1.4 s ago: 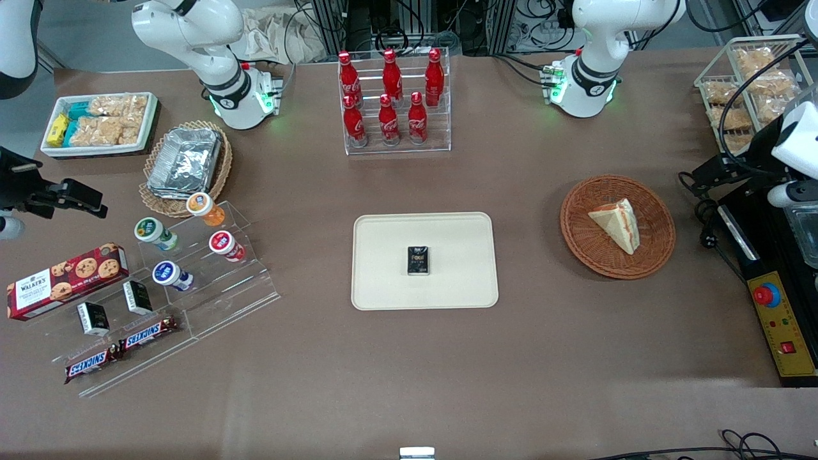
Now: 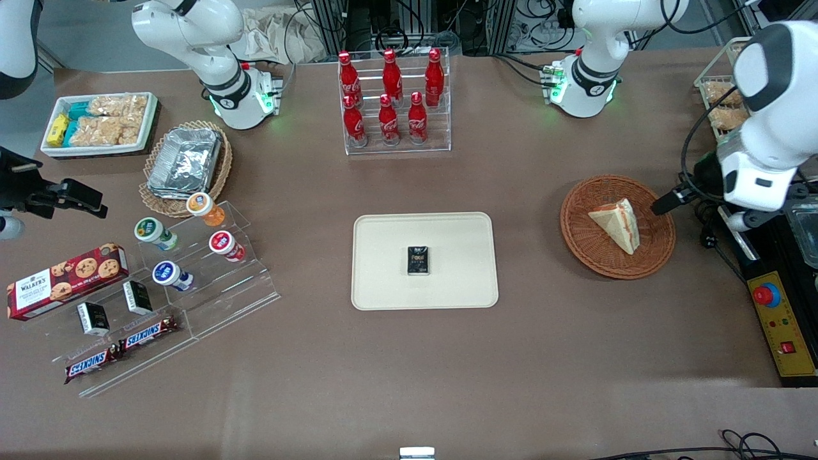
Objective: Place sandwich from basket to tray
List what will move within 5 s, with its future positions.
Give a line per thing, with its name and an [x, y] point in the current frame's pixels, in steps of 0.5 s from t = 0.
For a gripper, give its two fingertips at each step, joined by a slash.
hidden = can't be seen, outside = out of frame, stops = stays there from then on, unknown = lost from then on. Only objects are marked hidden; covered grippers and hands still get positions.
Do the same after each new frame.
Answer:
triangular sandwich: [617, 225] [617, 225] [617, 225] [617, 228] [617, 230] [633, 226] [661, 216] [637, 217] [566, 233] [507, 256] [488, 264]
gripper: [657, 212]/[691, 191] [620, 223]/[649, 202] [609, 230]/[635, 211] [605, 228]/[630, 209] [605, 227]/[619, 216] [618, 225]/[625, 219] [655, 209]/[665, 204] [642, 196]/[654, 192] [552, 207]/[564, 207] [502, 235]/[512, 235] [484, 248]/[493, 248]

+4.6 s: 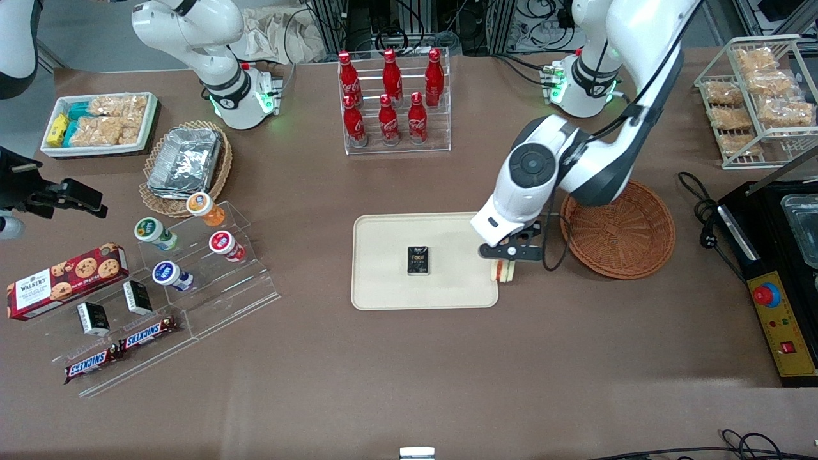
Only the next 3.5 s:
triangular sandwich: [504, 258] [486, 264] [476, 264] stops
gripper: [498, 238]/[508, 239] [481, 248]/[491, 248] [473, 251]/[481, 252] [463, 255]/[483, 255] [467, 262]/[505, 258] [533, 238]/[577, 224] [626, 192]/[677, 183] [687, 164]/[744, 166]

